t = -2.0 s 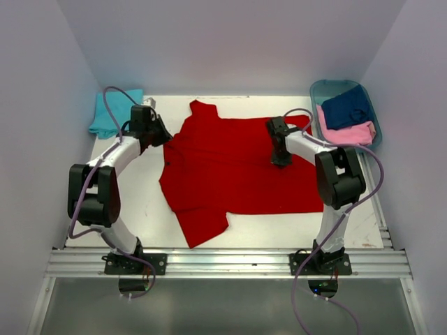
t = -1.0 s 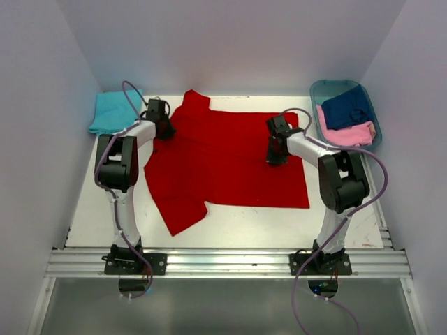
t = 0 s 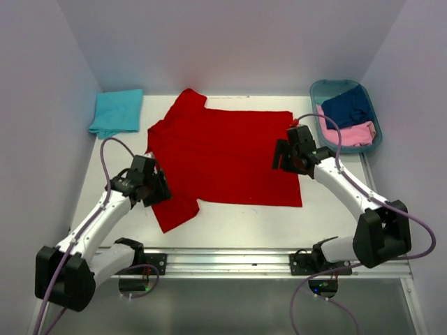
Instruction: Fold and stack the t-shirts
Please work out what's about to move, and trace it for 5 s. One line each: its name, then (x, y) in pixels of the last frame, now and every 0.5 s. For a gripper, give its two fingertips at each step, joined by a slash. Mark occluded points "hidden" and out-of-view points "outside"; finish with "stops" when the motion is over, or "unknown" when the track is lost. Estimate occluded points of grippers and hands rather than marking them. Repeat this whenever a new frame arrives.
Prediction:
robot's left gripper: (160, 200)/(172, 196) (154, 217)/(169, 210) (159, 230)/(171, 223) (163, 233)/(174, 226) (161, 233)/(171, 226) (168, 227)/(168, 227) (168, 200)/(168, 200) (162, 188)/(162, 188) stops
robot's right gripper: (274, 166)/(290, 169) (275, 174)/(292, 177) (275, 180)/(292, 183) (275, 180)/(292, 183) (276, 182)/(293, 185) (277, 182)/(292, 185) (283, 186)/(302, 191) (291, 197)/(303, 204) (297, 202)/(308, 209) (295, 200)/(305, 206) (298, 199)/(298, 199)

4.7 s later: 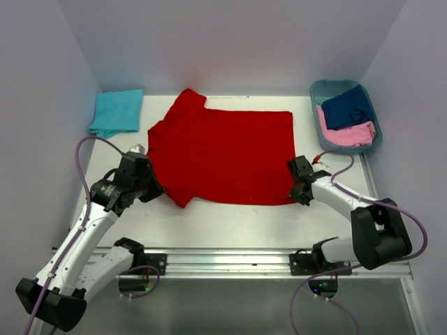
red t-shirt: (219, 154) (219, 156) (219, 162) (219, 163) (221, 155) (220, 153) stops
robot's left gripper: (165, 190)/(165, 190) (161, 192)/(162, 191) (157, 200)/(157, 200) (162, 191)/(162, 191) (158, 169)/(158, 169) (158, 168)/(158, 168) (156, 162)/(156, 162) (160, 156)/(160, 156) (160, 151)/(160, 151) (161, 156)/(161, 156) (158, 150)/(158, 149)
robot's right gripper: (298, 199)/(298, 200) (300, 203)/(300, 203) (305, 208)/(305, 208) (298, 188)/(298, 188) (301, 173)/(301, 173) (301, 172)/(301, 172) (301, 168)/(301, 168) (298, 167)/(298, 167) (298, 164)/(298, 164) stops

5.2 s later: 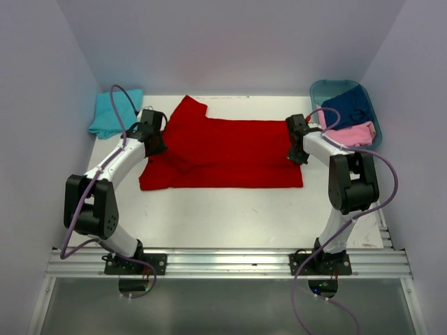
red t-shirt: (219, 151) (219, 151) (219, 151) (219, 151) (219, 151) (219, 151) (219, 151) (220, 151) (223, 153) (225, 156) (226, 156)
robot's left gripper: (158, 151)/(158, 151) (156, 151)/(156, 151) (156, 151)/(156, 151) (155, 154)/(155, 154) (145, 149)/(167, 141) (167, 188)/(167, 188) (161, 184)/(161, 184) (151, 185)/(151, 185) (150, 191)/(150, 191) (157, 200)/(157, 200) (175, 177)/(180, 173)
robot's right gripper: (298, 163)/(298, 163) (298, 163)/(298, 163) (299, 161)/(299, 161) (298, 162)/(298, 162) (285, 151)/(306, 161) (293, 164)/(293, 164) (292, 178)/(292, 178) (292, 177)/(292, 177) (302, 181)/(302, 181) (305, 188)/(305, 188) (280, 160)/(297, 164)

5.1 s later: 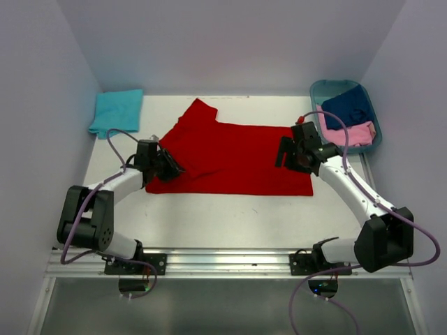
robot's left gripper: (180, 173)/(185, 170) (184, 163)/(187, 161) (182, 169)/(185, 167) (169, 161)/(172, 159) (165, 178)/(168, 176) (164, 182)/(167, 179) (164, 186)/(165, 185) (165, 182)/(165, 182) (162, 189)/(162, 189) stops
robot's right gripper: (277, 164)/(295, 168) (278, 169)/(297, 173) (259, 169)/(278, 169) (208, 165)/(221, 161) (184, 179)/(192, 174) (186, 182)/(193, 177) (187, 180)/(193, 176) (192, 178)/(192, 178) (192, 175)/(192, 175) (207, 149)/(207, 149) (218, 164)/(235, 158)

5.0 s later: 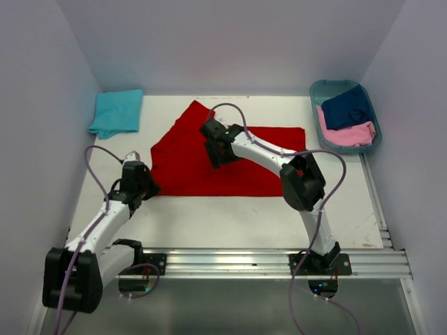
red t-shirt: (223, 158) (223, 158) (223, 158) (223, 158) (223, 158) (223, 158) (223, 158) (223, 158) (223, 158) (223, 158) (216, 171)
robot's left gripper: (159, 187)/(159, 187) (160, 170)/(161, 169) (171, 104)/(187, 99) (179, 108)/(194, 110) (181, 104)/(196, 107) (188, 104)/(193, 104) (189, 108)/(193, 109) (167, 92)/(167, 92) (187, 165)/(187, 165) (184, 180)/(184, 180) (184, 198)/(184, 198)
robot's right gripper: (221, 164)/(239, 158) (268, 159)/(289, 159) (258, 149)/(278, 150) (256, 157)/(276, 156) (258, 161)/(275, 159) (261, 163)/(268, 162) (260, 164)/(265, 164) (261, 165)/(261, 165) (262, 172)/(262, 172) (262, 174)/(262, 174) (264, 186)/(264, 186)

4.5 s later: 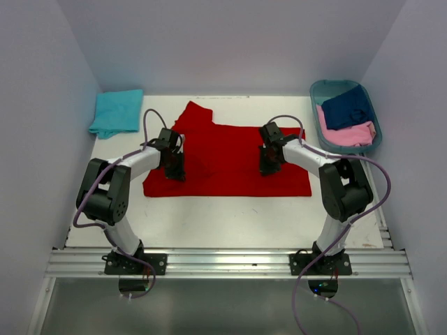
red t-shirt: (223, 158) (216, 172) (211, 186) (213, 193) stops
robot's left gripper: (184, 180)/(184, 180) (184, 200)/(184, 200) (173, 217)/(173, 217) (171, 187)/(174, 187) (165, 145)/(171, 145) (169, 135)/(175, 134) (175, 131)/(181, 131) (174, 130)/(181, 130) (176, 132)/(178, 132) (177, 136)/(177, 136) (174, 129)/(174, 129)
robot's right gripper: (262, 174)/(262, 174) (263, 187)/(263, 187) (253, 207)/(253, 207) (257, 207)/(268, 207) (250, 180)/(271, 179) (258, 180)/(280, 179) (260, 180)/(282, 180) (262, 181)/(284, 180) (264, 181)/(284, 180) (289, 172)/(289, 172) (283, 148)/(294, 151)

